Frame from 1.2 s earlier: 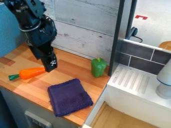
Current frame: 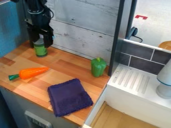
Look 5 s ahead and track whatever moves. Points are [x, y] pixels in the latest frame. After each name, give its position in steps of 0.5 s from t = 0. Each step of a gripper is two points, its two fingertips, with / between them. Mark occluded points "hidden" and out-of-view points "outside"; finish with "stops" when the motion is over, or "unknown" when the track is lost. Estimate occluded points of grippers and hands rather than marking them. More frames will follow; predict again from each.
green can: [40, 48] [40, 48] [40, 48] [40, 48] [40, 48] [40, 48] [40, 48] [40, 48] [41, 49] [45, 52] [57, 57]
black robot gripper: [48, 47]/[36, 41] [44, 40]/[31, 34] [41, 42]/[29, 37] [44, 41]/[31, 36] [45, 40]/[33, 36] [46, 40]/[33, 36] [47, 43]/[34, 39] [47, 44]/[35, 40] [48, 45]/[36, 41] [51, 47]/[40, 43] [64, 54]/[53, 48]

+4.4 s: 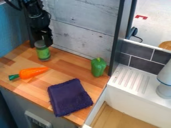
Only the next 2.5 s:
green can: [42, 51] [55, 56] [67, 61] [71, 63] stops
black robot gripper: [49, 46]/[37, 42] [61, 52]/[50, 47] [73, 59]/[63, 53] [78, 60]/[69, 54] [79, 60]/[69, 52] [80, 50]/[69, 43]

